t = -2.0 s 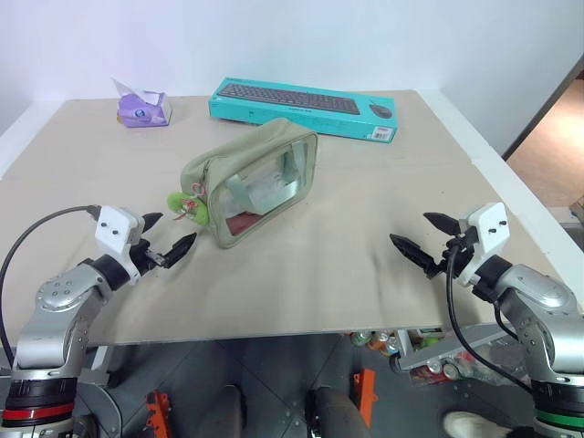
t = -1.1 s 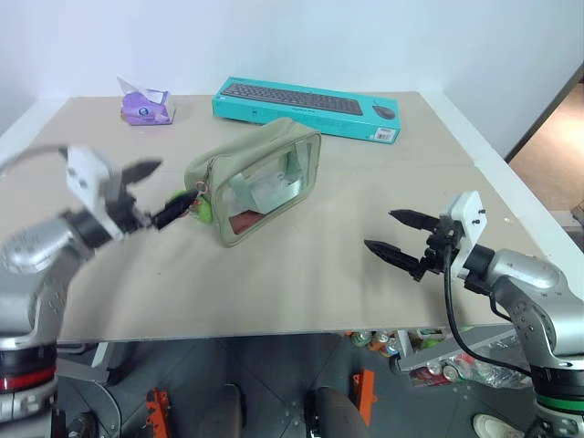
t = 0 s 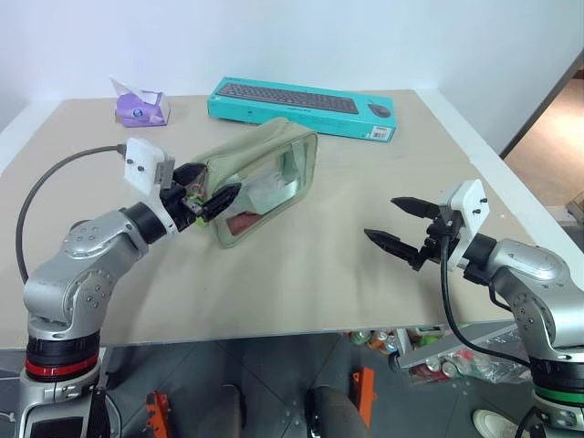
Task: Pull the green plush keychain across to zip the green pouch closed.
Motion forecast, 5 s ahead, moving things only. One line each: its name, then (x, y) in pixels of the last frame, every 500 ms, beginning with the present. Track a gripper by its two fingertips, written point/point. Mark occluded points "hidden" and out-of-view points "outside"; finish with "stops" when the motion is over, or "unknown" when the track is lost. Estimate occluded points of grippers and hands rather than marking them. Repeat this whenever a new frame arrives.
green pouch with clear window: (253, 182) (256, 182) (263, 181) (296, 208) (310, 192) (311, 204) (310, 209) (309, 211) (308, 214) stops
green plush keychain: (189, 206) (195, 208) (201, 209) hidden (224, 182) hidden hidden hidden (226, 203) stops
left gripper: (206, 165)/(242, 183) (217, 176)/(233, 183) (224, 178)/(237, 183) (233, 186)/(245, 193) (246, 173)/(257, 181) (247, 179)/(258, 188) (237, 179)/(251, 193) (224, 178)/(245, 200) (212, 176)/(238, 208) (172, 178)/(202, 202) (191, 185)/(214, 208)
right gripper: (391, 200)/(363, 230) (391, 196)/(363, 227) (388, 195)/(361, 225) (402, 189)/(372, 219) (409, 187)/(379, 216) (406, 185)/(377, 215) (399, 186)/(373, 213) (388, 188)/(369, 211) (377, 190)/(364, 209) (374, 197)/(365, 207) (373, 198)/(364, 207)

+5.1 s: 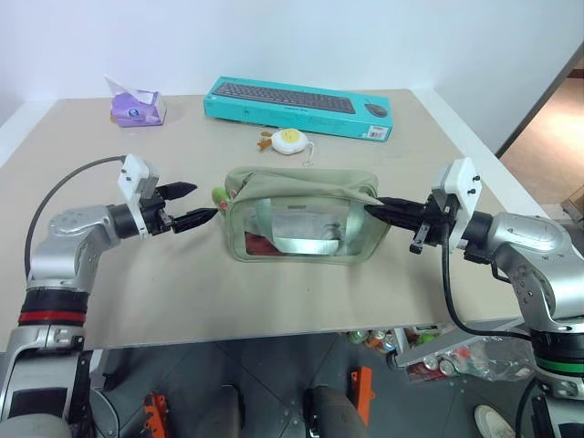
green pouch with clear window: (305, 214) (308, 215) (312, 214) (312, 213) (312, 208) (306, 206) (305, 219) (303, 228) (299, 231) stops
green plush keychain: (225, 199) (227, 200) (231, 189) (236, 162) (271, 117) (305, 116) (304, 149) (295, 179) (283, 191) (271, 184) (266, 183)
left gripper: (198, 187)/(219, 210) (220, 182)/(232, 210) (224, 179)/(230, 188) (225, 147)/(232, 155) (264, 99)/(271, 106) (300, 96)/(308, 103) (303, 133)/(308, 141) (297, 153)/(300, 173) (275, 134)/(281, 173) (244, 122)/(257, 163) (237, 168)/(251, 197)

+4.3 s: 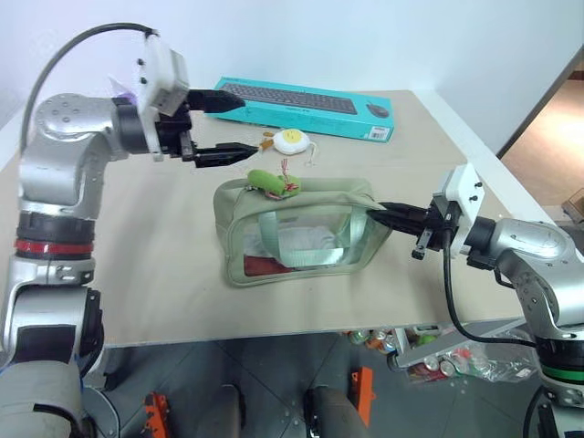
green pouch with clear window: (298, 231) (297, 230) (295, 230) (295, 230) (297, 233) (301, 234) (303, 235) (305, 236) (305, 236) (306, 236) (314, 230)
green plush keychain: (274, 184) (268, 184) (262, 183) (263, 182) (261, 187) (263, 189) (266, 190) (269, 187) (271, 181) (274, 175) (291, 154)
left gripper: (246, 103)/(259, 149) (240, 149)/(253, 183) (233, 196)/(247, 218) (232, 217)/(242, 223) (231, 222)/(241, 229) (233, 225)/(243, 232) (237, 224)/(247, 232) (239, 223)/(250, 230) (240, 223)/(251, 230) (241, 220)/(252, 228) (245, 216)/(255, 222)
right gripper: (376, 203)/(366, 212) (373, 201)/(363, 210) (370, 200)/(360, 209) (370, 199)/(360, 208) (390, 168)/(374, 202) (341, 159)/(328, 209) (280, 152)/(276, 211) (270, 182)/(269, 203) (276, 189)/(274, 198) (280, 181)/(278, 190) (296, 160)/(294, 168)

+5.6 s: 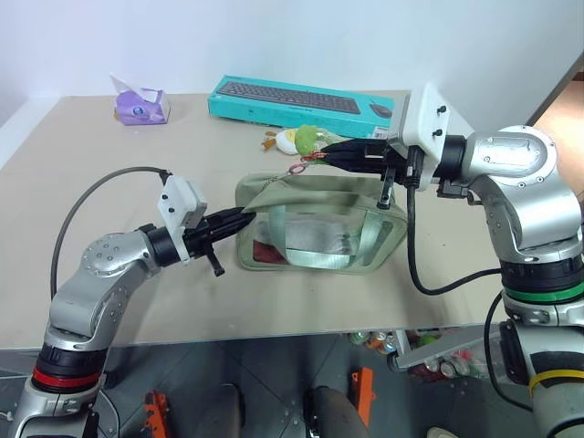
green pouch with clear window: (318, 224) (319, 223) (315, 223) (313, 226) (316, 230) (317, 234) (319, 238) (319, 229) (319, 219) (315, 207) (302, 182)
green plush keychain: (317, 144) (319, 145) hidden hidden (298, 189) (299, 200) (302, 209) (306, 178) (309, 147) (328, 126) (390, 119)
left gripper: (245, 207)/(256, 214) (245, 203)/(255, 210) (242, 206)/(252, 213) (240, 218)/(251, 225) (242, 227)/(253, 234) (242, 224)/(253, 232) (243, 222)/(254, 230) (242, 210)/(253, 216) (242, 198)/(253, 203) (238, 187)/(249, 190) (225, 171)/(236, 174)
right gripper: (320, 150)/(319, 159) (326, 146)/(324, 154) (346, 103)/(342, 111) (339, 113)/(323, 153) (305, 135)/(299, 171) (296, 169)/(298, 197) (291, 199)/(297, 214) (303, 169)/(306, 184) (315, 140)/(314, 154) (338, 120)/(335, 132) (397, 113)/(392, 124)

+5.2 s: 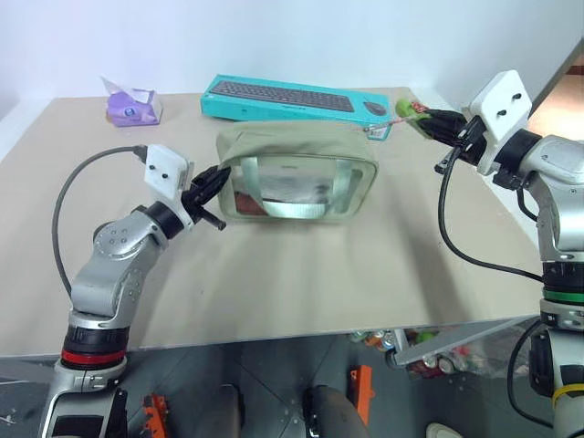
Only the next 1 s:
green pouch with clear window: (297, 172) (300, 187) (298, 195)
green plush keychain: (415, 116) (398, 175) (382, 219)
left gripper: (220, 165)/(231, 168) (224, 175)/(234, 177) (224, 182)/(234, 183)
right gripper: (421, 110)/(415, 120) (402, 172)/(396, 180) (385, 218)/(379, 224)

